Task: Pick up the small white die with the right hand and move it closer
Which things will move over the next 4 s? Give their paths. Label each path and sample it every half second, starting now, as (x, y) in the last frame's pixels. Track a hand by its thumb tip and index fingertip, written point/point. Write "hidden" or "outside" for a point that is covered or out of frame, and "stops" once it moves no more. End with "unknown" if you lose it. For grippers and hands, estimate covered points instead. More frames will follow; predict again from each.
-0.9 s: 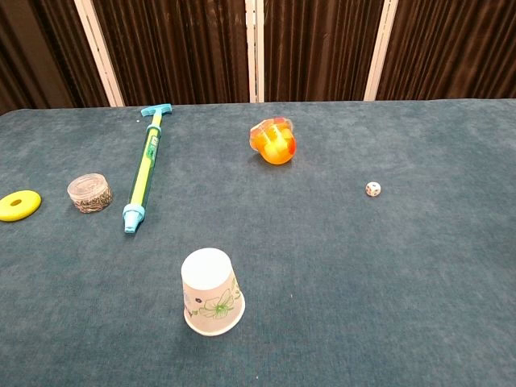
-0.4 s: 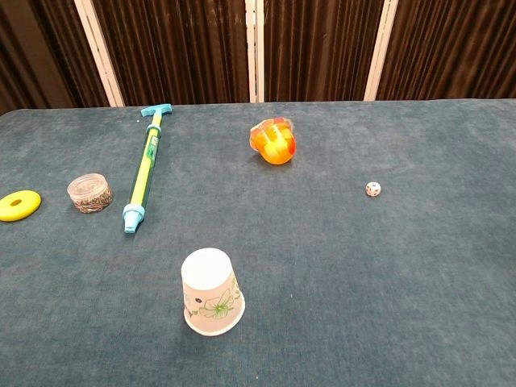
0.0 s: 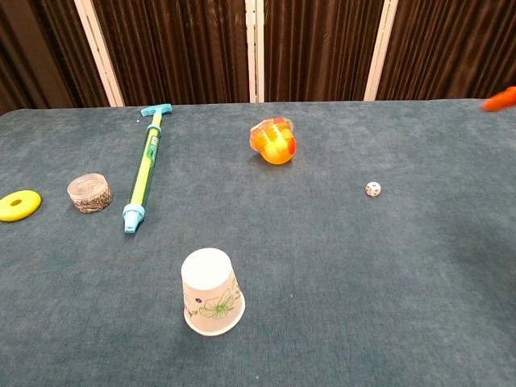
small white die: (373, 189) (373, 189) (373, 189) (373, 189) (370, 190) (366, 174) (410, 188) (368, 278) (310, 309)
right robot hand: (514, 173)/(484, 106) (393, 176)/(374, 134) (377, 189)/(366, 161) (377, 198)/(370, 178) (371, 195)/(367, 182) (367, 179)/(362, 167) (424, 172)/(410, 148) (488, 188)/(460, 126) outside

